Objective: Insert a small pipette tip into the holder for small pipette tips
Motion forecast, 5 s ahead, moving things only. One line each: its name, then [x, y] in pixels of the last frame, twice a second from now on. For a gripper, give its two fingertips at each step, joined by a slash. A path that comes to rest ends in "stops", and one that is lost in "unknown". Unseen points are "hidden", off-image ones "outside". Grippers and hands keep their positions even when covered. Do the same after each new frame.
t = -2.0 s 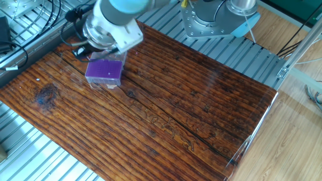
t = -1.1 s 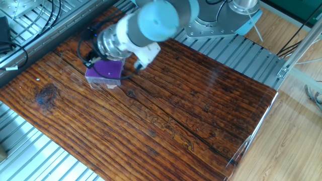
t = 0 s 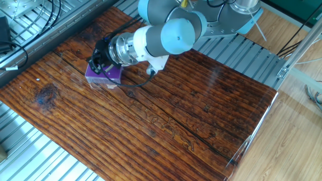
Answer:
gripper: [89, 59]/[88, 59] [84, 55]/[84, 55] [83, 53]/[82, 53] [85, 53]/[84, 54] [85, 54]/[85, 54] [86, 55]/[86, 56] [87, 56]/[87, 57] [89, 58]/[88, 59] [90, 60]/[90, 60] [92, 59]/[92, 59] [93, 57]/[93, 57]

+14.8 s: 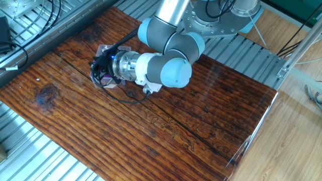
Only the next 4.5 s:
gripper: [94, 57]/[89, 62] [97, 56]/[92, 61] [101, 52]/[98, 52] [105, 61]/[104, 61] [121, 74]/[121, 74] [134, 77]/[134, 77] [135, 73]/[135, 73] [137, 61]/[137, 61] [139, 59]/[139, 59] [141, 60]/[141, 59]

